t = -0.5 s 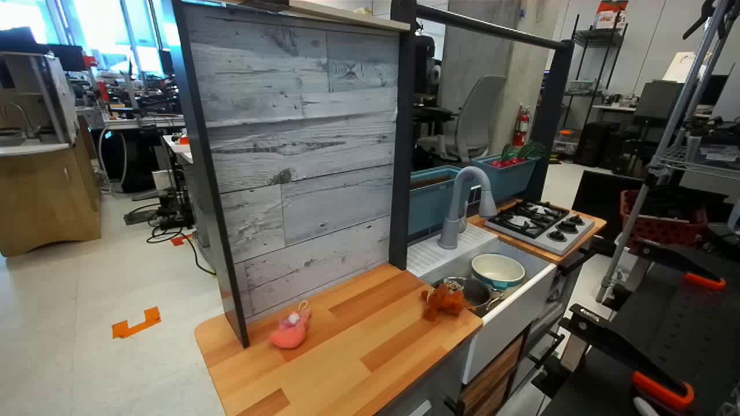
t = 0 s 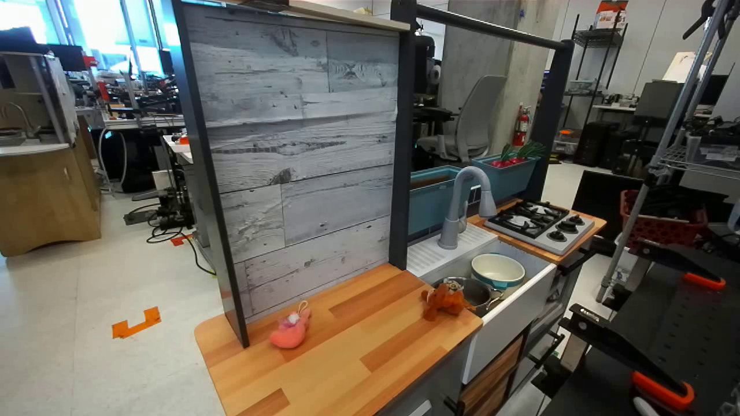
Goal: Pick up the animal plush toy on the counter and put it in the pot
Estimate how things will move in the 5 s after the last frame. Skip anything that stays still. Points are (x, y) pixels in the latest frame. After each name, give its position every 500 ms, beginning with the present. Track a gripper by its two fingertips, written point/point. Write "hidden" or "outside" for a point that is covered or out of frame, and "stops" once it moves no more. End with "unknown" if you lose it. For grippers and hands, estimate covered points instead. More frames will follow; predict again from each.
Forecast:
gripper: outside outside outside outside (550, 12)/outside (502, 100)/(483, 102) (489, 154)/(472, 171) (505, 202)/(487, 222) (510, 240)/(490, 262) (504, 256)/(478, 273) (491, 263)/(465, 277)

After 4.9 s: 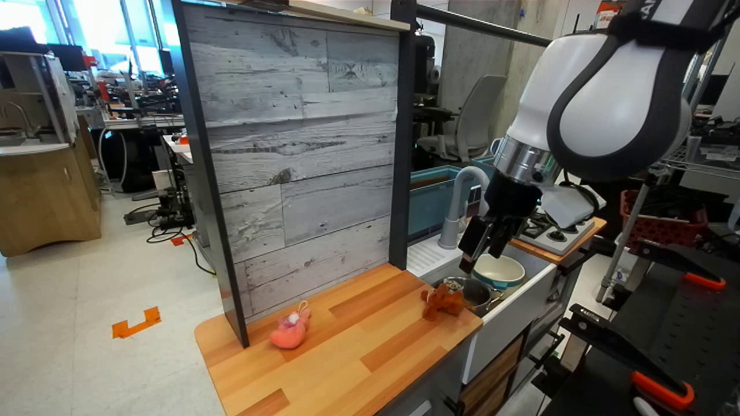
brown plush animal: (444, 302) (441, 301) (438, 301) (436, 299) (456, 274) (476, 250) (497, 233) (520, 235) (526, 240) (517, 253) (501, 267)
gripper: (492, 256)/(466, 270) (486, 283)/(461, 300) (474, 299)/(451, 318) (448, 298)/(438, 308) (444, 299)/(441, 302) (468, 268)/(466, 270) (508, 229)/(505, 231) (538, 235)/(534, 237) (537, 243)/(533, 244) (527, 254)/(524, 256) (511, 268)/(508, 270)

